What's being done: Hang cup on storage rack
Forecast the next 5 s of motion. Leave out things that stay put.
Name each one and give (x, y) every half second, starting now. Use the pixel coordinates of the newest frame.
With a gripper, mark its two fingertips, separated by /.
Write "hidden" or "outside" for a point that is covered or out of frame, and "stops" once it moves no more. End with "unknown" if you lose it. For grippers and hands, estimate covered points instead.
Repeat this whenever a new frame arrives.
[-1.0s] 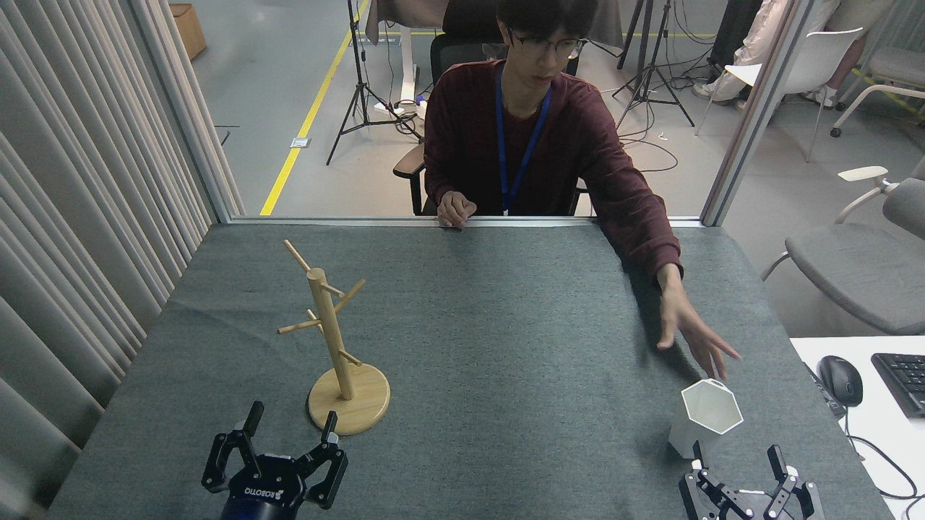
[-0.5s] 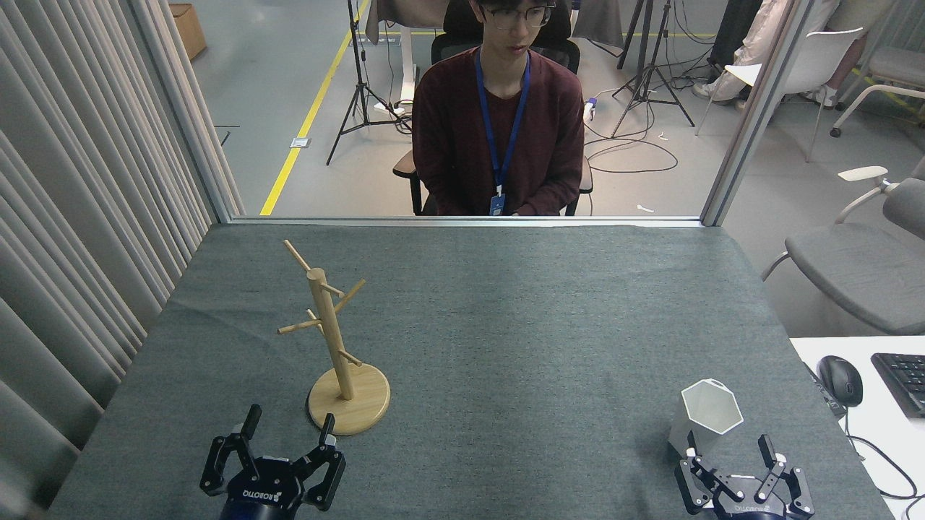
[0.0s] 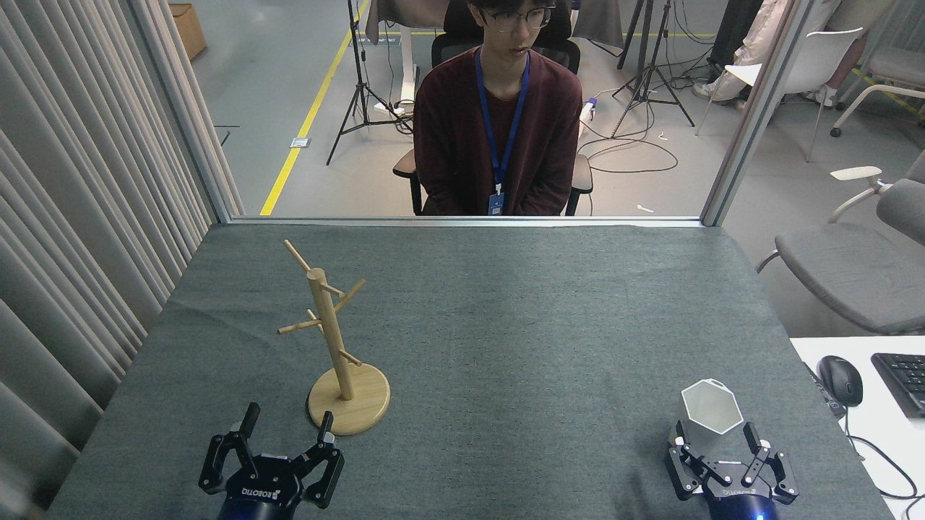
white hexagonal cup: (705, 417) (701, 412) (708, 413) (711, 411) (713, 385) (615, 343) (506, 361) (471, 395) (465, 405) (463, 405) (416, 392)
robot's left gripper: (262, 402)/(329, 409) (262, 403)/(330, 410) (262, 402)/(329, 409) (261, 402)/(329, 409) (258, 399)/(326, 408) (374, 421)/(432, 452) (443, 411)/(498, 450) (439, 399)/(495, 436) (453, 386)/(491, 411) (452, 386)/(489, 411) (427, 377)/(466, 398)
robot's right gripper: (742, 423)/(681, 424) (733, 413)/(673, 414) (742, 412)/(682, 414) (745, 410)/(686, 411) (724, 389)/(686, 390) (648, 316)/(606, 321) (499, 342)/(454, 359) (488, 382)/(442, 401) (481, 391)/(432, 413) (504, 372)/(431, 403) (655, 343)/(590, 341)

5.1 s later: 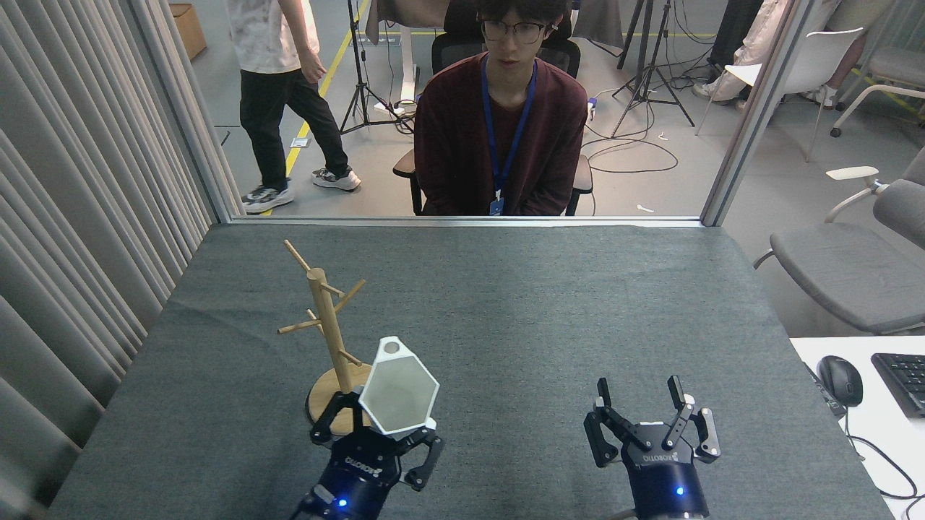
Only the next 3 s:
white hexagonal cup: (397, 387) (267, 363) (285, 364) (297, 363) (303, 361) stops
robot's left gripper: (385, 369)/(426, 386) (241, 343)/(285, 353) (265, 340)/(305, 354) (264, 346)/(322, 369) (271, 355)/(330, 376) (215, 394)/(283, 407) unknown

